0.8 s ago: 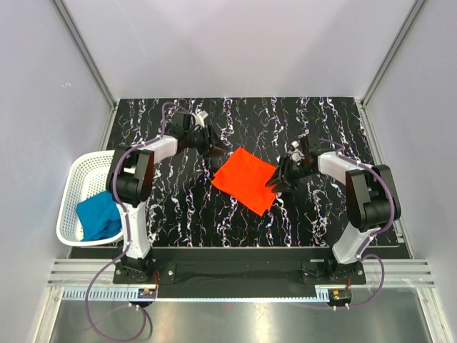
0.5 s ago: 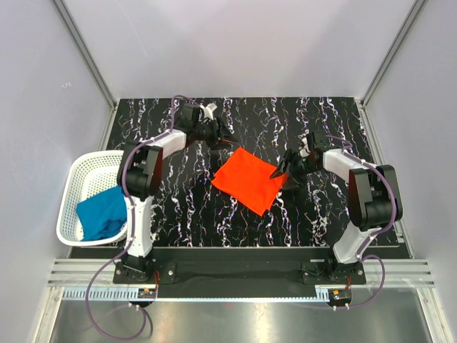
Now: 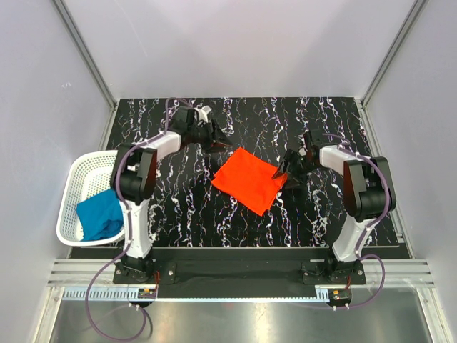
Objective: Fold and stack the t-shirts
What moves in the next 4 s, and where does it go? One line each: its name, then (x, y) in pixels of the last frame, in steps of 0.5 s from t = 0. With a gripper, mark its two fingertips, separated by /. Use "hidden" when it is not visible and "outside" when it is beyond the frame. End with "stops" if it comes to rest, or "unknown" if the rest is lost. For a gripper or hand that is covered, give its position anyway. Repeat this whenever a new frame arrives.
folded orange t-shirt: (248, 180) (248, 180) (264, 170) (299, 148) (325, 127) (333, 116) stops
robot's left gripper: (226, 149)/(233, 144) (216, 168)/(222, 164) (203, 191)/(210, 188) (201, 200)/(208, 196) (204, 201)/(211, 196) (208, 194)/(215, 190) (210, 194)/(218, 189) (207, 193)/(217, 186) (197, 218)/(205, 209)
robot's right gripper: (274, 178)/(286, 187) (275, 178)/(281, 181) (282, 178)/(282, 178) (322, 143)/(322, 143) (348, 120)/(348, 120) (353, 104)/(353, 104) (345, 101)/(364, 99) (315, 92)/(338, 94) (283, 183)/(300, 193)

